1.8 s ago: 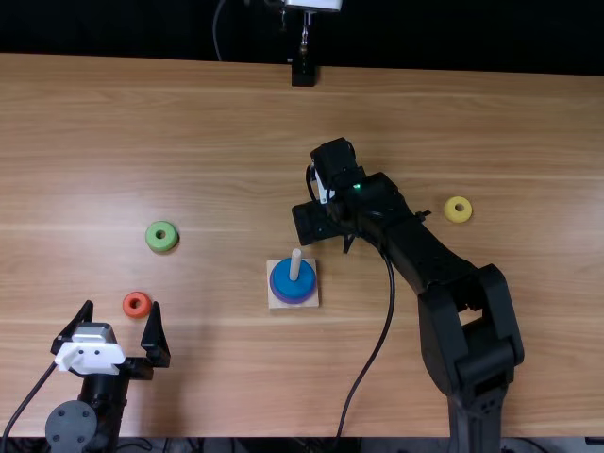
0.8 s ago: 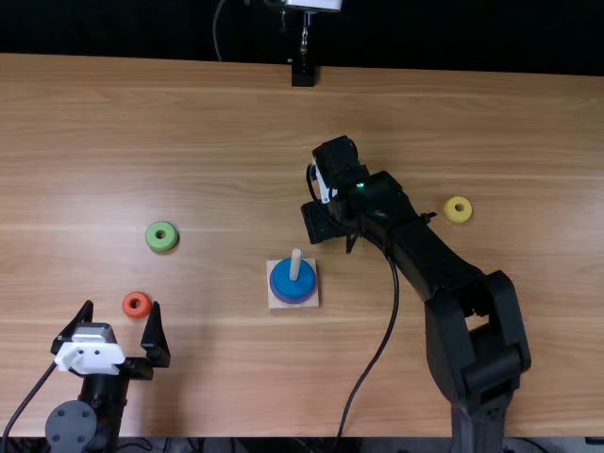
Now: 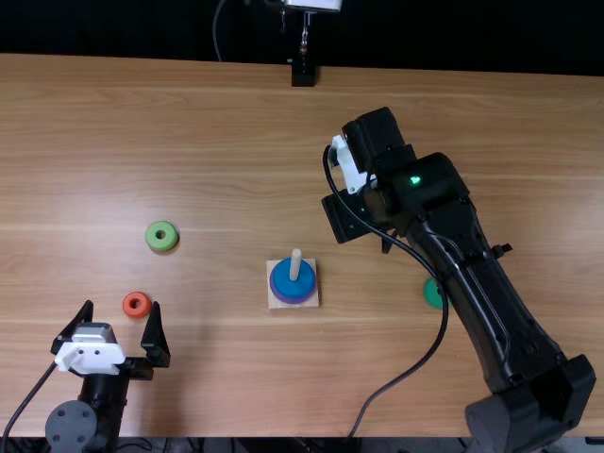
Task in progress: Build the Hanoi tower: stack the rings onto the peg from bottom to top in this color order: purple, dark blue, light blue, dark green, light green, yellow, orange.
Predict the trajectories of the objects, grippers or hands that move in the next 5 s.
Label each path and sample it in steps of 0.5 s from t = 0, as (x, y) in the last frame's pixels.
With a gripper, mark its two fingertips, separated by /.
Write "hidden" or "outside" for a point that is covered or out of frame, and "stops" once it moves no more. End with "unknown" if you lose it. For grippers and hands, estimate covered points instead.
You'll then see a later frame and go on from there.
light blue ring: hidden (318, 223) (297, 237) (288, 247) (293, 245) (300, 239) (302, 238) (302, 238) (302, 238) (300, 241) (299, 243)
right gripper: (335, 225)/(371, 213) (307, 239)/(337, 214) (284, 254)/(313, 227) (276, 262)/(304, 236) (281, 260)/(309, 234) (287, 254)/(316, 227) (289, 252)/(318, 226) (289, 252)/(318, 226) (289, 252)/(318, 226) (287, 255)/(316, 228) (286, 257)/(315, 231)

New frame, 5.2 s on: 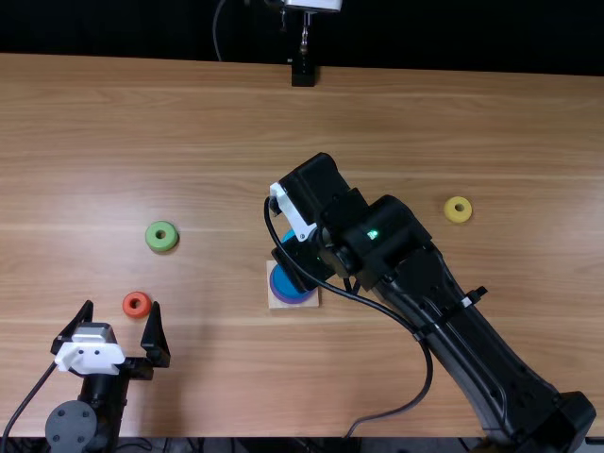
light blue ring: (298, 244) (291, 250) (290, 251) (289, 251) (289, 251) (290, 253) (291, 262) (293, 270) (293, 276) stops
right gripper: (285, 259)/(314, 232) (277, 264)/(307, 238) (277, 265)/(306, 239) (276, 265)/(305, 239) (276, 265)/(305, 238) (277, 265)/(306, 238) (277, 266)/(309, 237) (277, 267)/(311, 237) (276, 268)/(316, 234) (296, 217)/(356, 191) (371, 201)/(442, 195)

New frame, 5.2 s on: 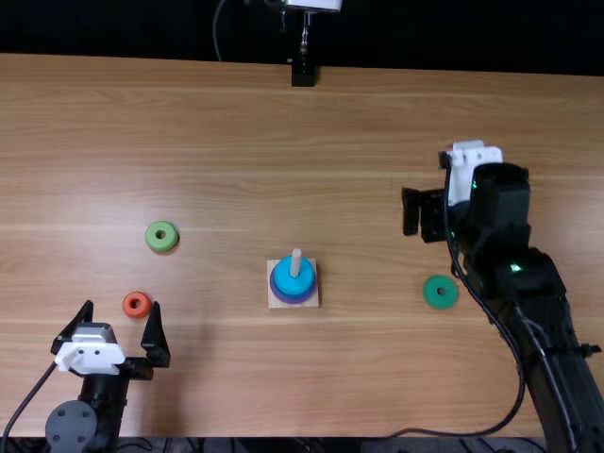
right gripper: (410, 208)/(481, 210) (411, 233)/(478, 234) (412, 259)/(474, 259) (413, 283)/(471, 282) (413, 285)/(466, 284) (413, 287)/(462, 285) (414, 288)/(456, 286) (413, 287)/(449, 285) (408, 278)/(444, 275) (367, 267)/(401, 258) (326, 256)/(359, 241)

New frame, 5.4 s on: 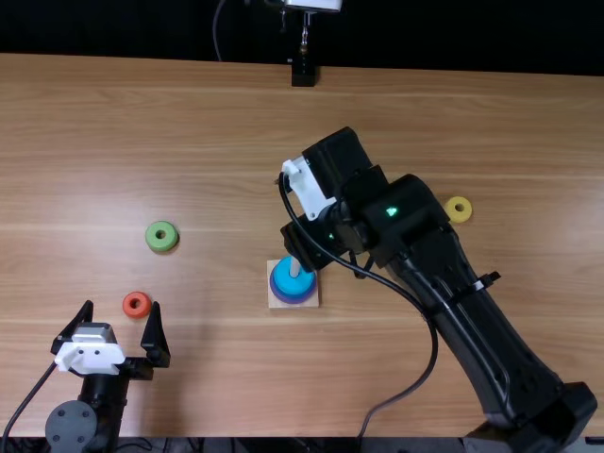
right gripper: (293, 247)/(325, 227) (285, 251)/(317, 232) (277, 255)/(310, 235) (270, 259)/(318, 230) (322, 224)/(381, 201) (388, 179)/(459, 167) (440, 286)/(508, 285) (441, 300)/(508, 300) (439, 304)/(506, 304) stops

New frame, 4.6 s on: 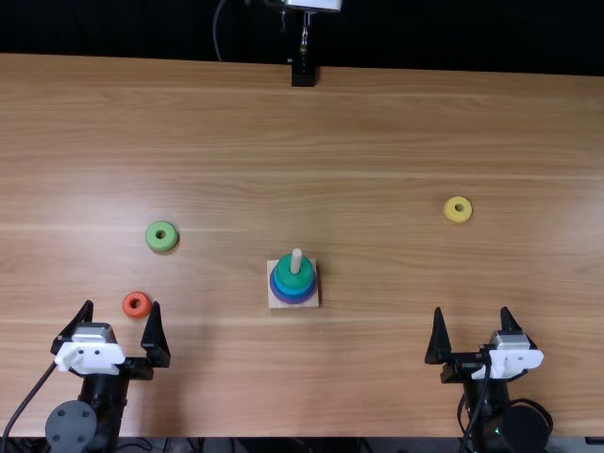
left gripper: (89, 301)/(156, 302) (88, 301)/(155, 302) (82, 302)/(150, 301) (77, 284)/(148, 286) (72, 267)/(145, 270) (72, 251)/(147, 255) (92, 239)/(162, 244) (112, 227)/(178, 232) (127, 220)/(189, 225) (127, 226)/(185, 231) (129, 227)/(182, 231)

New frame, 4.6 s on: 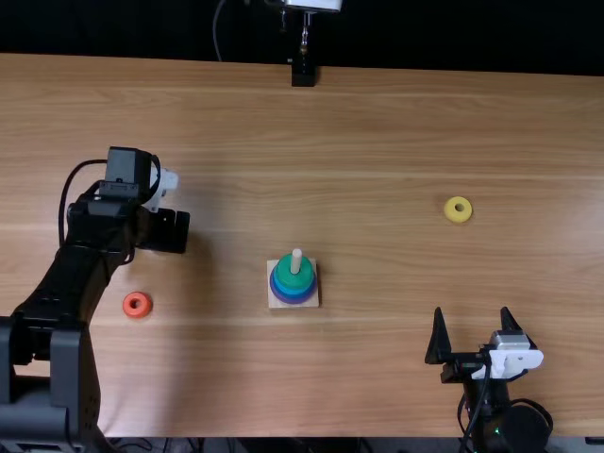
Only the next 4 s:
left gripper: (127, 227)/(184, 232) (130, 227)/(182, 231) (142, 227)/(192, 235) (144, 232)/(192, 239) (155, 235)/(198, 243) (167, 238)/(204, 246) (178, 241)/(210, 249) (219, 242)/(252, 251) (260, 243)/(293, 252)

